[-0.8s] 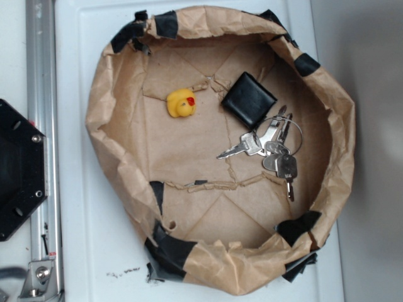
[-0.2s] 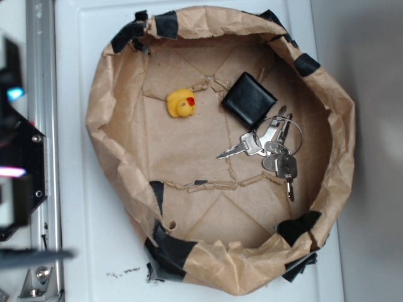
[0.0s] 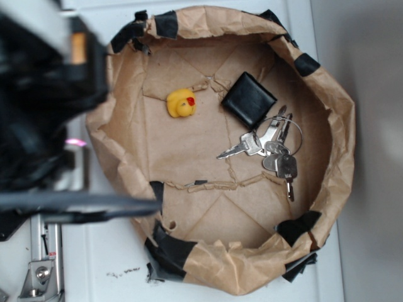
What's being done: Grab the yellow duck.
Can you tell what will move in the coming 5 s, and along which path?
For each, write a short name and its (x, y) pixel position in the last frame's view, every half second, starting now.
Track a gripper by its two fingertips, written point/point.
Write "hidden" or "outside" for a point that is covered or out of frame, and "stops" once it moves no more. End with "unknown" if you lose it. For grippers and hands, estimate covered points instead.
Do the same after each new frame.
yellow rubber duck: (181, 103) (181, 103) (181, 103) hidden hidden hidden (187, 103) hidden (207, 159) stops
robot's right gripper: (80, 70)/(76, 163) (202, 62)/(198, 128) (203, 60)/(200, 125) (205, 63)/(197, 123) (199, 68)/(181, 121) (197, 63)/(176, 115) (205, 51)/(190, 104) (209, 70)/(194, 120) (198, 117)/(180, 166) (196, 123)/(182, 161) (192, 128)/(181, 157)

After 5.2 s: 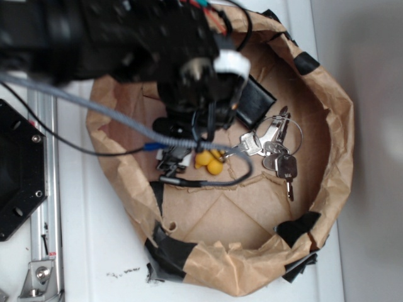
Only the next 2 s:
yellow rubber duck: (210, 160) hidden (210, 160) (196, 147) hidden
robot's right gripper: (200, 120)/(187, 163) (224, 126)/(210, 182) (227, 154)/(213, 199) (208, 147)/(197, 182) (224, 110)/(217, 155)

